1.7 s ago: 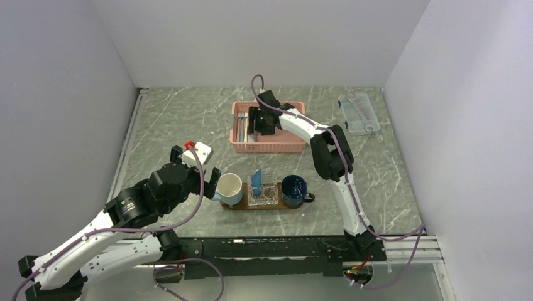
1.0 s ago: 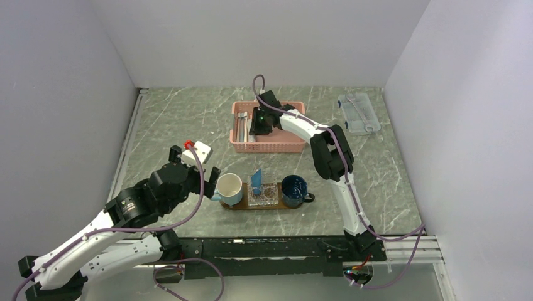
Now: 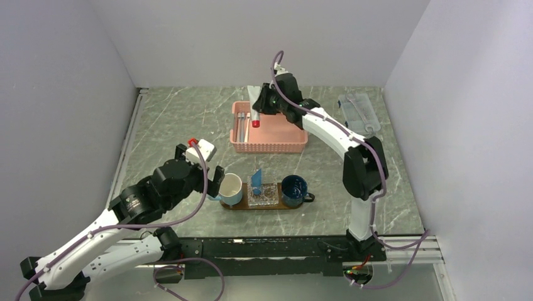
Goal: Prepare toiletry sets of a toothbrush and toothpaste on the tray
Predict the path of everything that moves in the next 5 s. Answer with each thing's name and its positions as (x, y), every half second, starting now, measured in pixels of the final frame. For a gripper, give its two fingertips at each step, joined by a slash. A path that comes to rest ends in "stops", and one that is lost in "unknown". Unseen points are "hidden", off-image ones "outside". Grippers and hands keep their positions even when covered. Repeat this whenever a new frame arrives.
white toothpaste tube with red cap: (255, 106) (263, 115) (271, 125) (271, 135) (266, 140) (262, 143) (262, 145) (258, 150) (249, 161) (244, 165) (238, 165)
robot's left gripper: (199, 160)/(224, 175) (218, 158)/(240, 173) (244, 156)/(261, 170) (264, 158)/(271, 174) (271, 160)/(270, 177) (273, 165)/(271, 176) (273, 169)/(272, 176) (264, 172)/(265, 178) (244, 181)/(248, 187) (228, 186)/(233, 193) (221, 184)/(227, 191)
robot's right gripper: (254, 107)/(257, 107) (265, 112)/(268, 112) (273, 125)/(275, 124) (273, 138)/(274, 136) (267, 146)/(268, 143) (262, 147)/(262, 144) (264, 149)/(265, 140) (270, 145)/(277, 134) (274, 144)/(286, 135) (261, 146)/(273, 139) (248, 157)/(259, 151)

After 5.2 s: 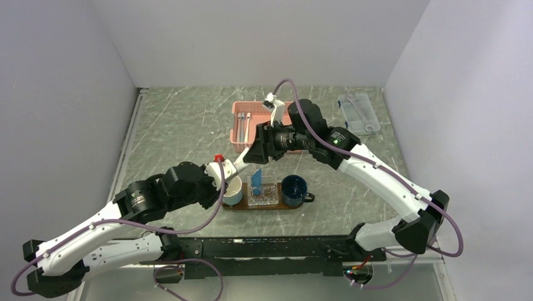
white toothpaste tube with red cap: (236, 165) (237, 167) (239, 165) (244, 164) (263, 163) (277, 165) (274, 173) (271, 173) (268, 172) stops
robot's left gripper: (220, 183)/(225, 191) (221, 183)/(226, 191) (220, 181)/(226, 189) (221, 177)/(234, 200) (221, 176)/(236, 201) (208, 169)/(227, 191) (200, 168)/(222, 187) stops
robot's right gripper: (244, 158)/(253, 154) (242, 161)/(246, 159) (243, 159)/(243, 159) (248, 157)/(248, 157) (273, 155)/(273, 154) (285, 158)/(286, 158) (276, 166)/(277, 166) (273, 165)/(273, 165) (270, 163)/(270, 163) stops

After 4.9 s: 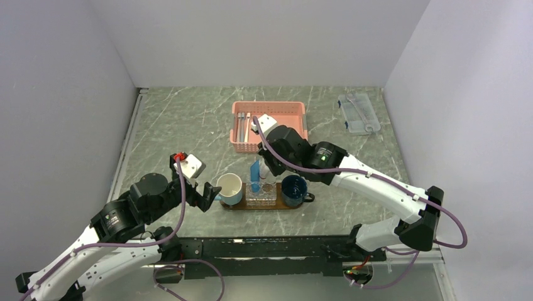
robot's right gripper: (266, 162)/(267, 162) (265, 165)/(266, 165) (265, 167)/(266, 167) (266, 168)/(266, 168) (266, 169)/(267, 169) (266, 172)/(267, 172) (270, 177)/(271, 177) (271, 176)/(271, 176) (267, 174)/(267, 174) stops

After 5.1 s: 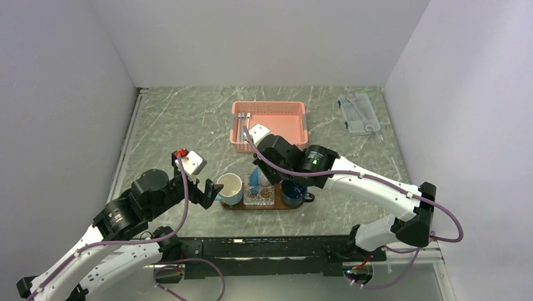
robot's right gripper: (266, 171)/(267, 171) (266, 170)/(267, 169) (267, 168)/(267, 168) (266, 171)/(266, 171) (267, 174)/(267, 174) (267, 175)/(267, 175) (266, 175)/(266, 175) (260, 169)/(267, 164) (257, 137)/(266, 133) (246, 123)/(258, 119) (242, 128)/(254, 125)

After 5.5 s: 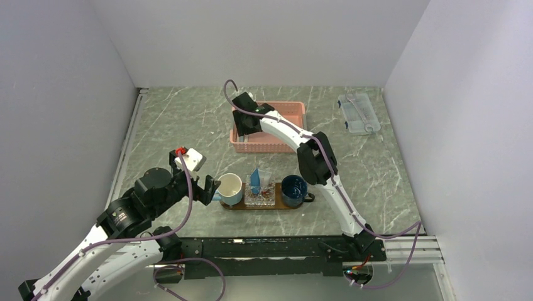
white toothbrush: (247, 127) (249, 128) (256, 129) (263, 128) (270, 124) (273, 122) (265, 143) (252, 148) (250, 148) (249, 148) (247, 155)
robot's left gripper: (198, 165)/(220, 181) (197, 164)/(220, 181) (197, 164)/(219, 180) (196, 164)/(219, 179) (199, 163)/(222, 179) (216, 158)/(235, 175) (243, 161)/(254, 177) (256, 163)/(258, 180) (254, 168)/(254, 180) (254, 174)/(254, 175) (249, 182)/(249, 182)
robot's right gripper: (242, 134)/(253, 131) (250, 135)/(255, 134) (256, 136)/(256, 136) (264, 133)/(264, 133) (271, 115)/(272, 114) (274, 125)/(274, 125) (265, 148)/(265, 148) (251, 154)/(251, 154) (247, 150)/(247, 150) (247, 151)/(247, 151) (250, 159)/(254, 148)

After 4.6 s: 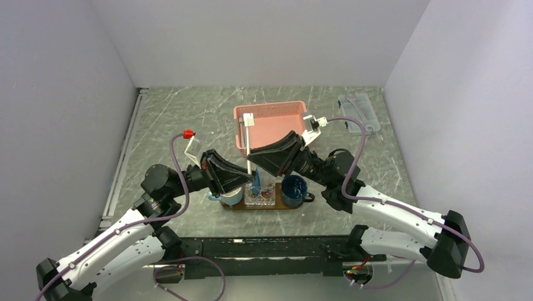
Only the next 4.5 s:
white toothbrush: (249, 148) (247, 159) (247, 177) (245, 191) (244, 197) (245, 197) (246, 196) (248, 195) (268, 187) (273, 182)
robot's left gripper: (254, 175)/(254, 176) (248, 184)/(248, 185) (238, 203)/(238, 204) (232, 218)/(232, 219) (231, 221)/(231, 222) (232, 220)/(232, 221) (232, 218)/(232, 222) (226, 194)/(232, 218) (215, 178)/(230, 199) (204, 173)/(223, 191)
robot's right gripper: (248, 154)/(248, 151) (250, 163)/(256, 151) (259, 174)/(264, 156) (257, 182)/(258, 163) (255, 187)/(254, 173) (255, 188)/(254, 178) (254, 183)/(254, 182) (259, 180)/(259, 178) (276, 177)/(277, 175) (280, 171)/(281, 169)

